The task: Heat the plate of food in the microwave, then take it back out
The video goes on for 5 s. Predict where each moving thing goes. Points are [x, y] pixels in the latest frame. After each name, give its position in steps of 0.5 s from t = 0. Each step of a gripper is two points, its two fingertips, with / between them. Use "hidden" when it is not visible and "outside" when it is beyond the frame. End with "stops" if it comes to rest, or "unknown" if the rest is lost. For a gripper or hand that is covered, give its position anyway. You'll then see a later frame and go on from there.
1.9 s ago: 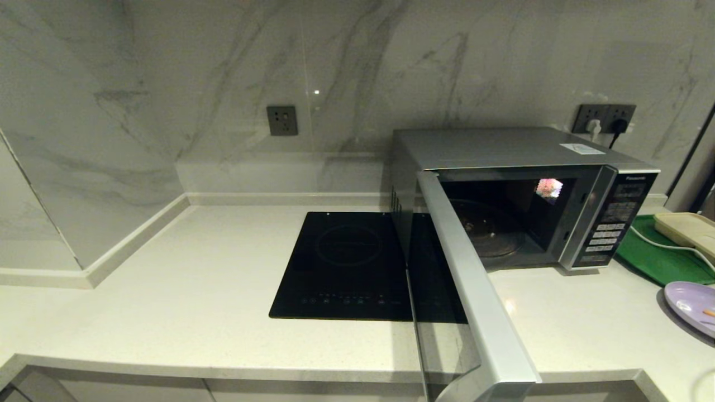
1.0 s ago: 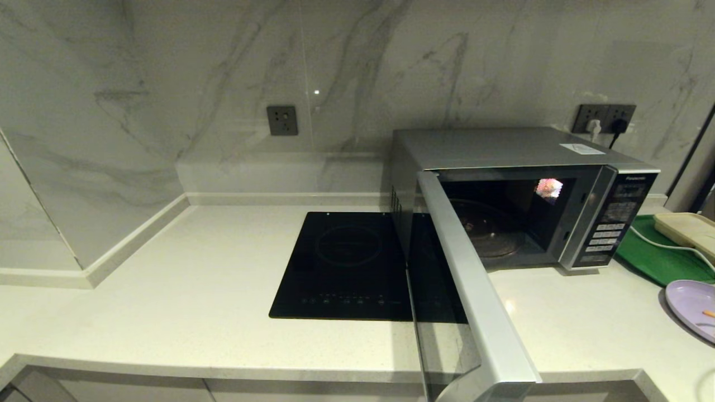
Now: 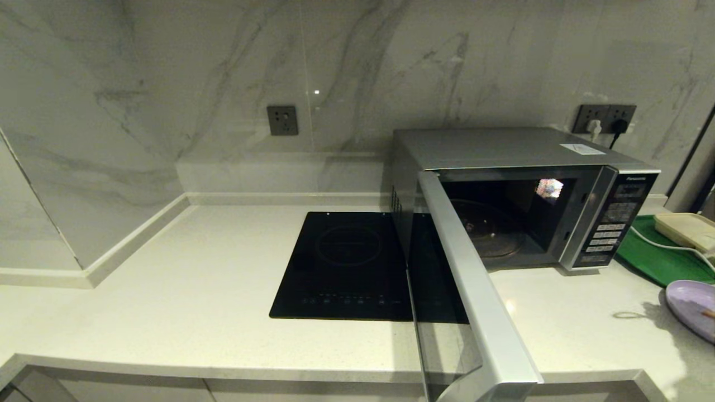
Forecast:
microwave door: [459, 299] [459, 299] [459, 299] [459, 299] [459, 299] [459, 299] [472, 301] [492, 305] [511, 308] [530, 296] [548, 281]
robot's right gripper: [709, 260]/outside [677, 244]/[698, 260] [629, 252]/[630, 253] [557, 231]/[559, 232] [500, 252]/[501, 252] [477, 286]/[478, 285] [452, 310]/[454, 310] [454, 324]/[455, 324] [497, 320]/[499, 320] [553, 294]/[555, 294] [591, 266]/[593, 267]

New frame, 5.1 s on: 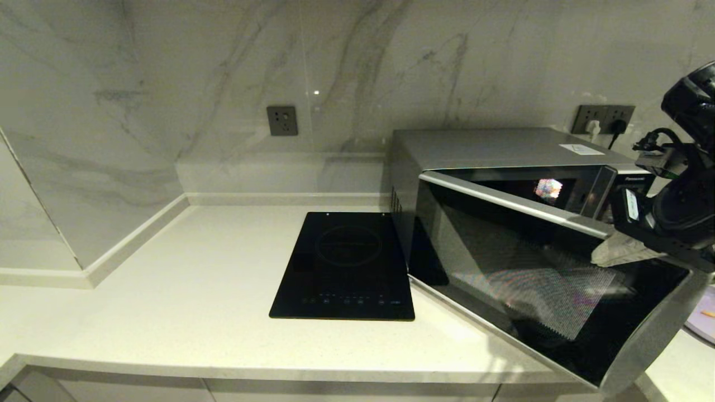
microwave door: [551, 279] [542, 256] [526, 236] [516, 227] stops
robot's right gripper: [594, 265]/[596, 266] [589, 246]/[590, 247] [598, 228]/[599, 229] [590, 213]/[591, 214] [586, 194]/[587, 195] [581, 189]/[582, 190] [573, 186]/[574, 187] [571, 196]/[572, 197] [536, 210]/[537, 210] [493, 212]/[494, 212] [463, 205]/[464, 206]

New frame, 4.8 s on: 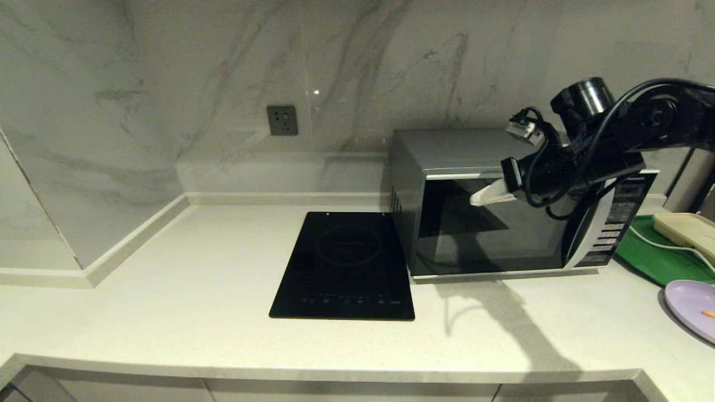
robot's right gripper: [473, 206]/[474, 207] [456, 204]/[456, 204] [449, 202]/[449, 202] [444, 196]/[444, 196] [444, 194]/[445, 194] [442, 190]/[443, 190] [451, 188]/[451, 189] [536, 183]/[537, 184] outside outside outside

